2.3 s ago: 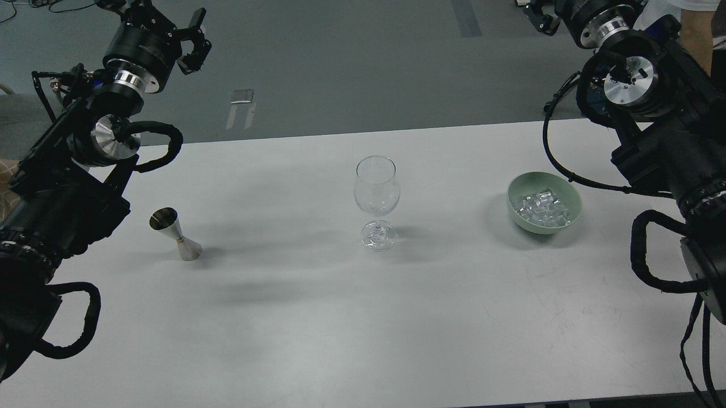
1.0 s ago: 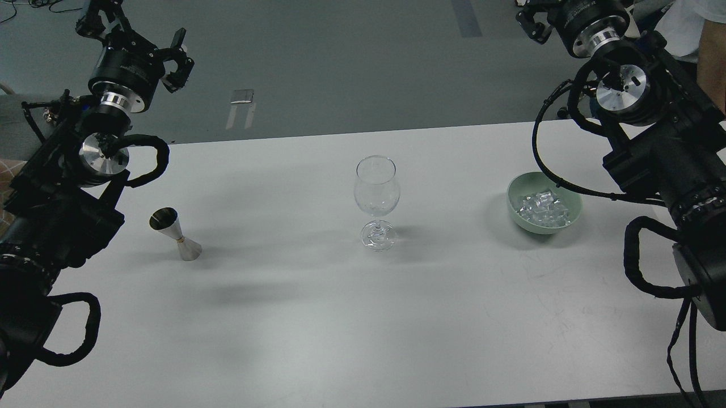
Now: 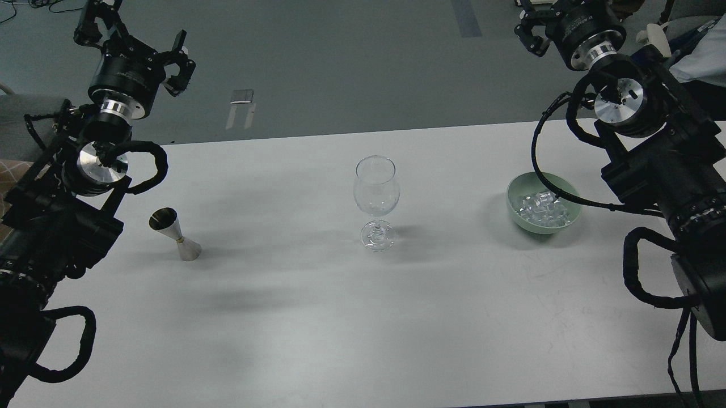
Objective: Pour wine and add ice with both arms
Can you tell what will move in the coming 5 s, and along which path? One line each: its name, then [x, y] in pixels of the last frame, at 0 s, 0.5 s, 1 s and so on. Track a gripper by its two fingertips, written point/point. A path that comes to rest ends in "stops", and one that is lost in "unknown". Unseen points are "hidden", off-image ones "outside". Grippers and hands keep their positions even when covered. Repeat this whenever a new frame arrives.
robot's left gripper: outside/[178, 30] outside/[134, 35] [50, 84]/[123, 115] [70, 191]/[138, 208] [117, 228]/[168, 239] [138, 253]/[179, 260] [144, 250]/[179, 255] [151, 245]/[182, 250] [155, 239]/[185, 244] [156, 238]/[185, 242] [159, 232]/[186, 237]
robot's right gripper: outside outside/[526, 2] outside/[525, 8] outside/[528, 19] outside/[538, 21] outside/[543, 25] outside/[542, 28] outside/[543, 29] stops

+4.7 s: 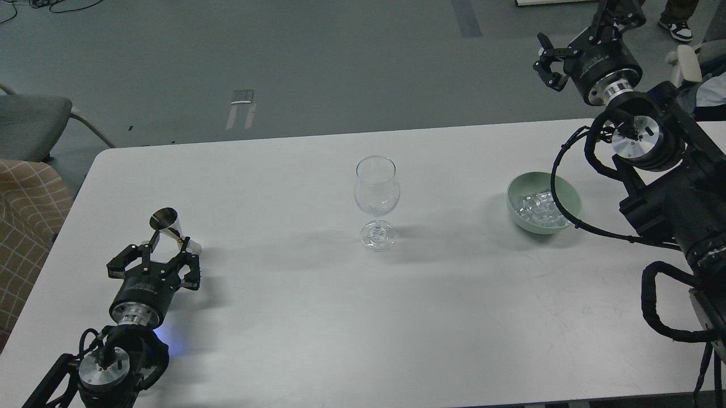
steel jigger: [177, 235] [177, 235] [174, 234] [172, 232] [169, 231] [167, 228] [165, 215] [161, 197] [168, 177] [181, 154] [213, 138]
robot's left gripper: [156, 236]/[184, 240] [160, 227]/[186, 231] [158, 222]/[183, 226] [157, 220]/[180, 224] [160, 218]/[177, 221] [160, 216]/[176, 219] [160, 206]/[173, 208] [164, 190]/[169, 191] [162, 167]/[162, 167] [165, 144]/[165, 144] [224, 132]/[224, 132]
robot's right gripper: outside/[544, 34] outside/[543, 35] outside/[543, 35] outside/[544, 38] outside/[544, 38] outside/[543, 38] outside/[544, 37] outside/[547, 36] outside/[548, 37] outside/[547, 42] [601, 0]/[553, 45]

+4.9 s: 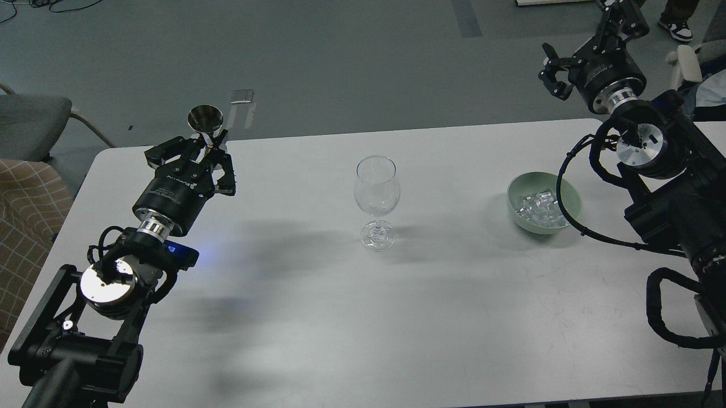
steel jigger: [206, 139] [242, 134] [278, 129] [292, 130] [312, 136] [321, 139] [323, 139] [324, 134] [324, 127] [335, 132] [338, 134]
robot's left gripper: [218, 131]/[218, 131] [275, 126]/[275, 126] [290, 120]/[290, 120] [300, 121]/[300, 121] [324, 131]/[324, 131] [331, 131]/[331, 131] [331, 131]/[331, 131] [333, 127]/[333, 127] [330, 118]/[330, 118] [333, 121]/[333, 121] [342, 126]/[342, 126]
robot's right gripper: outside/[550, 44] [604, 8]/[556, 52] [604, 8]/[557, 53] [603, 9]/[556, 53] [604, 12]/[556, 56] stops

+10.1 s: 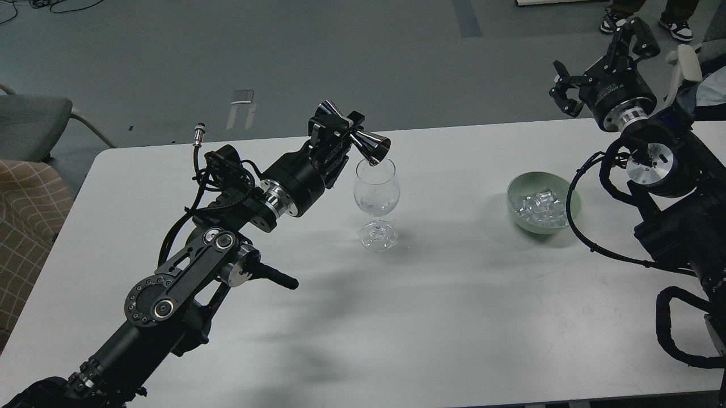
steel jigger: [353, 133] [354, 129] [355, 127] [353, 124] [316, 89] [218, 62] [181, 105] [178, 149] [182, 173] [189, 190] [191, 192]
robot's left gripper: [359, 120]/[359, 120] [360, 112]/[360, 112] [360, 114]/[360, 114] [363, 113]/[363, 113] [324, 74]/[324, 74] [212, 43]/[212, 43] [184, 89]/[184, 89] [180, 145]/[180, 145] [185, 171]/[185, 171] [191, 187]/[191, 187] [188, 187]/[194, 188]
robot's right gripper: [608, 20]/[560, 62] [616, 18]/[567, 61] [617, 17]/[568, 60] [619, 17]/[569, 60] [619, 17]/[570, 60] [618, 17]/[569, 60] [615, 26]/[568, 68] [614, 31]/[567, 73] [611, 33]/[565, 75] stops

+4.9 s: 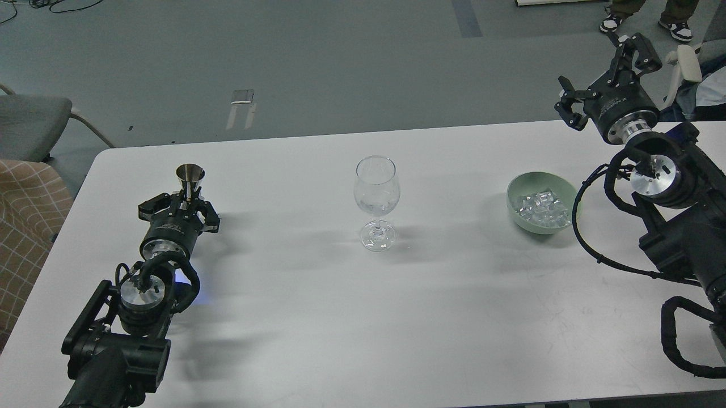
robot's left gripper: [189, 188]/[193, 189] [185, 182]/[197, 185] [180, 180]/[197, 183] [179, 179]/[199, 183] [178, 179]/[201, 184] [173, 177]/[201, 182] [168, 176]/[204, 183] [164, 173]/[210, 181] [161, 169]/[210, 178] [152, 146]/[203, 156] [113, 87]/[174, 104]

